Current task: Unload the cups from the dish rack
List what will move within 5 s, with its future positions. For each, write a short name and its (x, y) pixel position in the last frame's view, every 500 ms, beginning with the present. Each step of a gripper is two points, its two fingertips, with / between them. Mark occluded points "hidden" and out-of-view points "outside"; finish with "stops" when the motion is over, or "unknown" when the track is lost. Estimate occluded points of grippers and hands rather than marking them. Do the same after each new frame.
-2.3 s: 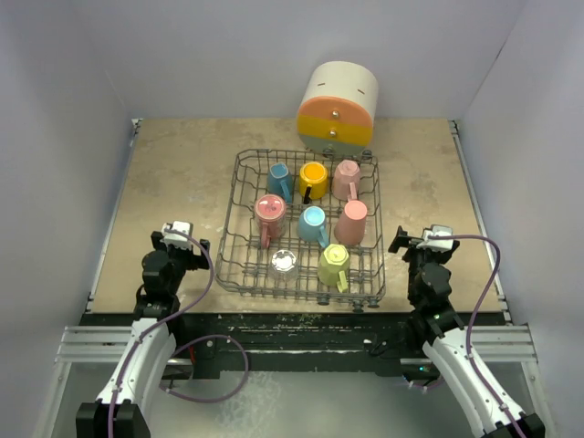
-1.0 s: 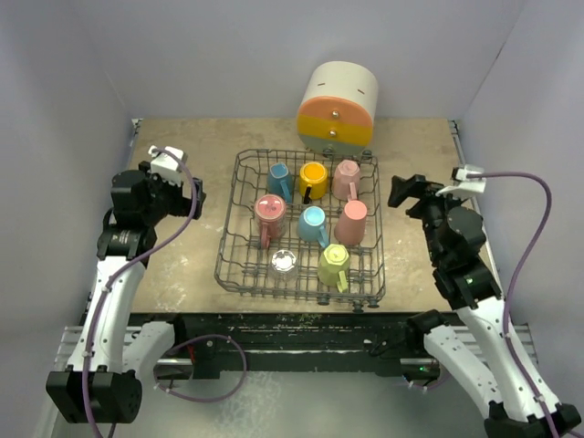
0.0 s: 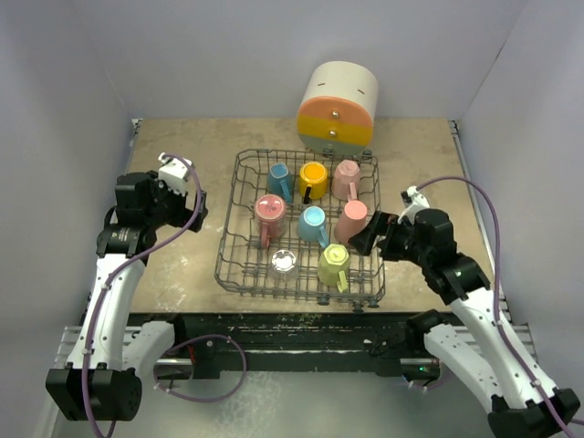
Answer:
yellow-green faceted mug: (334, 266) (334, 266) (334, 266) (331, 265) (316, 231) (261, 188) (241, 202) (234, 203) (220, 183) (209, 161) (210, 156)
robot's left gripper: (175, 197)/(206, 210) (174, 195)/(205, 208) (174, 193)/(205, 206) (174, 191)/(205, 204) (183, 193)/(211, 211) (202, 192)/(222, 222) (208, 191)/(222, 219) (216, 189)/(223, 203) (217, 189)/(218, 191) (188, 148)/(189, 149) (198, 155)/(200, 155)
robot's right gripper: (349, 240)/(375, 243) (344, 261)/(368, 262) (326, 277)/(349, 274) (332, 282)/(338, 281) (320, 248)/(324, 247) (262, 208)/(265, 208) (244, 220)/(245, 222) (237, 224)/(237, 227) (248, 201)/(249, 222) (302, 172)/(326, 183) (334, 182)/(364, 189)

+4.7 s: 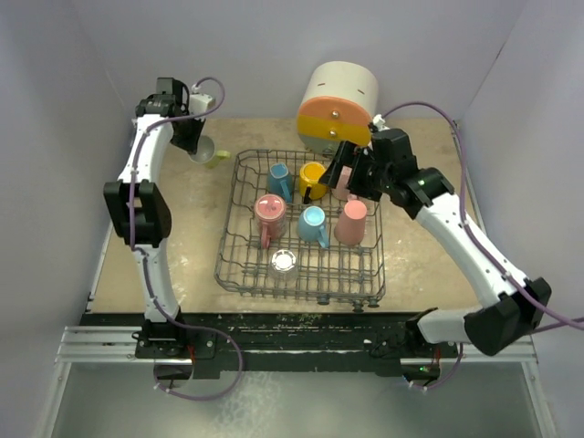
clear glass: (284, 265) (284, 265) (284, 265) (284, 265) (284, 265) (284, 264) (284, 254) (282, 215) (267, 206) (256, 206) (249, 204)
robot's left gripper: (194, 150)/(196, 151) (200, 161)/(201, 162) (190, 149)/(212, 158) (180, 123)/(209, 138) (188, 152)/(214, 172) (197, 176)/(220, 198) (207, 187)/(226, 210) (217, 200)/(228, 234) (222, 191)/(230, 228) (224, 185)/(231, 220) (227, 182)/(232, 208)
robot's right gripper: (321, 180)/(350, 189) (335, 190)/(367, 194) (295, 232)/(327, 224) (269, 256)/(299, 242) (264, 268)/(292, 253) (270, 273)/(294, 259) (270, 261)/(292, 250) (284, 206)/(307, 200) (269, 206)/(279, 208) (266, 197)/(265, 204) (259, 198)/(257, 207)

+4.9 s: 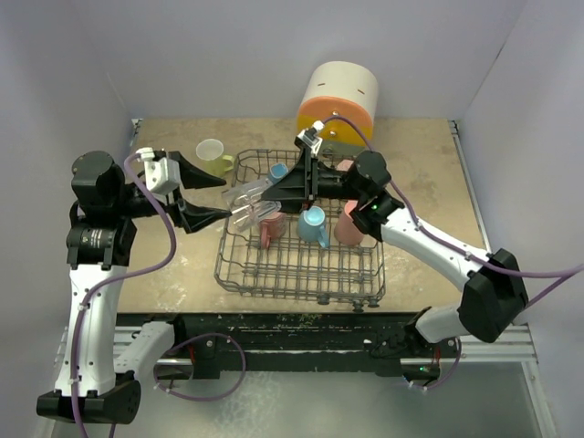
clear glass: (250, 204) (243, 201) (232, 170) (159, 180) (163, 170) (175, 166) (178, 166) (178, 166) (178, 166) (178, 166) hidden
salmon pink tumbler: (351, 223) (351, 223) (351, 223) (351, 223) (351, 223) (351, 223) (351, 223) (351, 223) (351, 223) (332, 203) (280, 181)
robot's left gripper: (227, 182)/(232, 210) (229, 185)/(230, 190) (219, 163)/(219, 163) (149, 176)/(150, 177) (153, 169)/(153, 169) (165, 167)/(166, 167) (155, 157)/(174, 162) (145, 122)/(175, 134) (147, 145)/(176, 158) (176, 164)/(195, 188) (206, 167)/(217, 201)
robot's right gripper: (261, 197)/(259, 206) (252, 197)/(248, 207) (272, 187)/(283, 202) (310, 191)/(338, 196) (327, 203)/(358, 206) (341, 217)/(374, 220) (342, 217)/(375, 218) (340, 215)/(370, 215) (342, 213)/(365, 213) (339, 176)/(363, 178) (285, 172)/(299, 177)

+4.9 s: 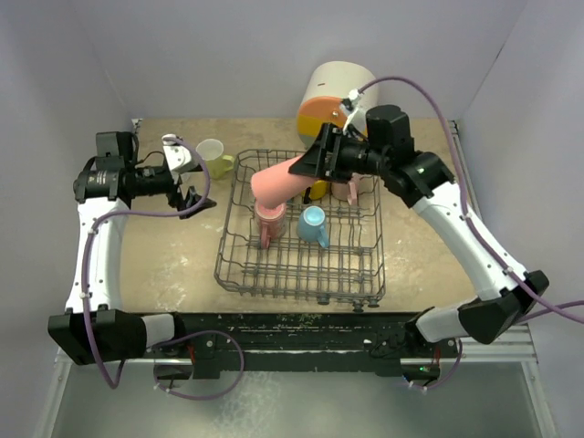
salmon pink tumbler: (284, 181) (253, 184) (234, 196) (227, 190) (194, 189) (199, 191) stops
light blue mug: (313, 225) (313, 225) (313, 225) (313, 225) (313, 225) (313, 225) (313, 225) (313, 225) (313, 225) (313, 225) (311, 210)
robot's left gripper: (206, 169)/(217, 201) (211, 164)/(221, 200) (217, 163)/(222, 193) (218, 174)/(218, 176) (182, 183)/(183, 183) (188, 189)/(189, 189) (187, 183)/(200, 193) (181, 155)/(203, 173) (177, 149)/(203, 168) (177, 152)/(203, 174) (196, 170)/(214, 194)
robot's right gripper: (291, 169)/(308, 174) (270, 171)/(271, 183) (254, 179)/(251, 192) (256, 180)/(262, 198) (306, 188)/(331, 200) (321, 200)/(350, 208) (327, 209)/(358, 215) (305, 232)/(337, 228) (310, 243)/(336, 238) (315, 238)/(323, 236) (322, 230)/(326, 229)

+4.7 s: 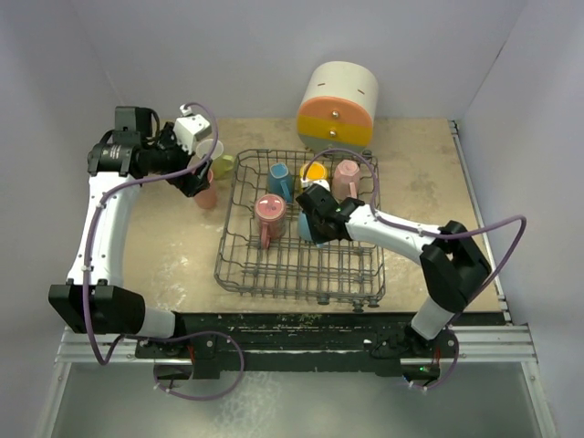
light blue mug: (313, 224) (309, 197) (262, 195) (241, 188) (237, 182) (193, 176) (149, 179) (155, 198) (155, 190) stops
robot's left gripper: (187, 162)/(209, 185) (204, 174)/(218, 202) (213, 164)/(224, 203) (217, 165)/(226, 200) (219, 162)/(219, 164) (195, 160)/(195, 161) (134, 180)/(134, 180) (142, 190)/(142, 190) (142, 180)/(153, 185) (127, 143)/(154, 157) (138, 145)/(164, 159)
robot's right gripper: (318, 237)/(322, 236) (316, 214)/(320, 213) (258, 214)/(260, 214) (246, 212)/(246, 213) (237, 208)/(236, 210) (258, 188)/(262, 204) (281, 203)/(299, 214) (292, 207)/(315, 216) (282, 213)/(310, 218) (255, 234)/(282, 229) (265, 235)/(279, 232)

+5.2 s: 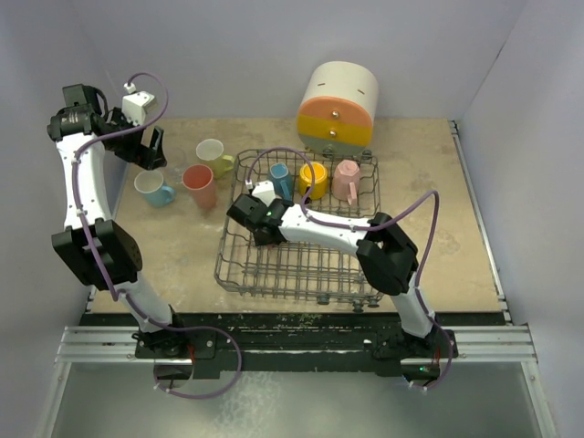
pink patterned mug: hidden hidden (272, 174) (269, 179) (259, 197) (260, 171) (234, 148) (226, 146) (225, 155) (216, 178) (198, 200)
robot's left gripper: (141, 149)/(166, 162) (151, 152)/(174, 167) (192, 165)/(206, 190) (211, 164)/(219, 203) (213, 181)/(220, 218) (210, 186)/(224, 218) (210, 164)/(226, 192) (203, 148)/(215, 162) (203, 152)/(204, 153) (205, 166)/(205, 167) (186, 187)/(186, 188)
robot's right gripper: (267, 236)/(278, 233) (271, 232)/(275, 231) (272, 202)/(276, 202) (254, 206)/(256, 207) (248, 205)/(248, 207) (247, 162)/(247, 164) (221, 135)/(221, 137) (212, 135)/(212, 137) (219, 146)/(218, 152) (246, 191)/(249, 213) (292, 205)/(310, 216)

